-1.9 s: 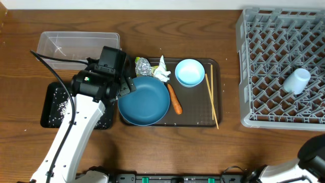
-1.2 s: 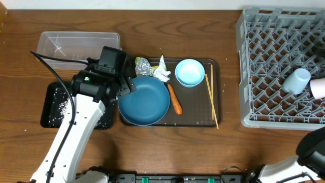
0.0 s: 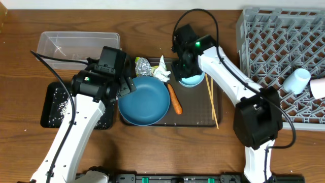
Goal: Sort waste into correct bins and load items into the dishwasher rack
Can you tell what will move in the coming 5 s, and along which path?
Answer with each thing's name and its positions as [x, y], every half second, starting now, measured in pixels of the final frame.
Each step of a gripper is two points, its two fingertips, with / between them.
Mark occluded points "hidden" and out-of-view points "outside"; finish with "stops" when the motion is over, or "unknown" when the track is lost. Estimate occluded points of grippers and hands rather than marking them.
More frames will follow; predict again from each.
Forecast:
small light blue bowl: [190, 73] [190, 73] [190, 73] [189, 73] [201, 58] [253, 32] [285, 24] [289, 29] [293, 34] [291, 42] [288, 47]
robot's right gripper: [175, 76]/[188, 72] [173, 84]/[183, 80] [173, 84]/[181, 81] [175, 84]/[179, 82] [184, 64]/[184, 64] [247, 19]/[247, 19] [296, 20]/[296, 20] [287, 26]/[287, 26] [303, 31]/[303, 32] [320, 51]/[319, 57] outside

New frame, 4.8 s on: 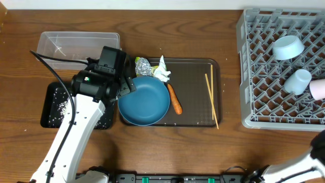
wooden chopstick: [212, 101] [212, 101] [212, 101] [212, 101] [212, 101] [212, 101] [212, 101] [211, 101] [208, 103] [222, 83] [237, 69]
robot's right gripper: outside [266, 20]/[290, 32] [200, 59]/[225, 60] [187, 80]/[205, 79] [190, 84]/[209, 81] [195, 81]/[211, 79] [195, 87]/[210, 84] [196, 87]/[207, 85] [201, 88]/[201, 88] [210, 71]/[210, 71] [272, 36]/[272, 37]

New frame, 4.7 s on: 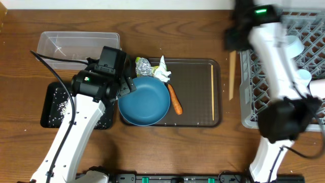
wooden chopstick: [233, 69] [240, 69] [247, 69] [252, 69] stops
wooden chopstick: [212, 93] [212, 93] [212, 93] [212, 93] [212, 93] [212, 93] [212, 93] [210, 93] [218, 78] [242, 48] [253, 49]
robot's right gripper: [239, 44]/[239, 44] [270, 38]/[270, 38] [256, 40]/[268, 42] [232, 50]/[243, 53] [192, 80]/[210, 79] [189, 87]/[206, 87] [198, 84]/[214, 85] [201, 87]/[212, 88] [209, 83]/[209, 83] [255, 36]/[255, 36] [255, 42]/[256, 42]

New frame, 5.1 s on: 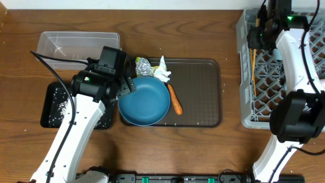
wooden chopstick: [255, 49] [252, 64] [251, 67] stops
robot's left gripper: [100, 95]/[126, 84] [100, 95]/[126, 84] [100, 95]/[126, 84] [100, 95]/[126, 84] [100, 95]/[126, 84] [100, 95]/[126, 84] [102, 94]/[127, 83] [135, 93]/[158, 82] [107, 116]/[131, 103] [111, 119]/[134, 105] [114, 122]/[137, 110]
robot's right gripper: [254, 43]/[256, 43] [242, 48]/[263, 49] [226, 46]/[253, 49] [263, 54]/[291, 66] stops

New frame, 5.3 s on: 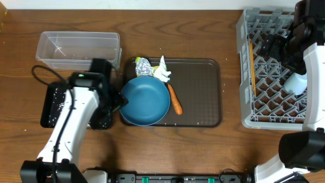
robot's left gripper: [100, 123]/[121, 107] [133, 116]/[156, 107] [147, 114]/[172, 110] [109, 122]/[131, 107] [71, 132]/[88, 108] stops
robot's right gripper: [262, 54]/[290, 66] [262, 54]/[289, 66] [262, 54]/[290, 66] [262, 54]/[290, 66] [262, 54]/[290, 66] [262, 54]/[289, 66] [250, 52]/[273, 68] [187, 76]/[212, 71] [142, 113]/[158, 96] [128, 127]/[140, 111] [125, 124]/[139, 111]

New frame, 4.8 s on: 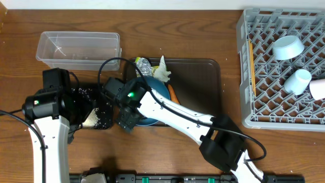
large dark blue plate: [144, 101] [144, 101] [148, 101] [150, 97] [167, 78] [227, 50] [285, 27] [322, 27] [317, 22] [317, 24] [320, 28]
carrot: [175, 99] [175, 99] [177, 99] [189, 92] [202, 82] [203, 79] stops
robot's right gripper: [125, 125]/[139, 110] [125, 123]/[139, 112] [132, 121]/[138, 117] [132, 112]/[132, 112] [122, 92]/[122, 92] [189, 33]/[189, 33] [283, 15]/[283, 15] outside outside outside outside

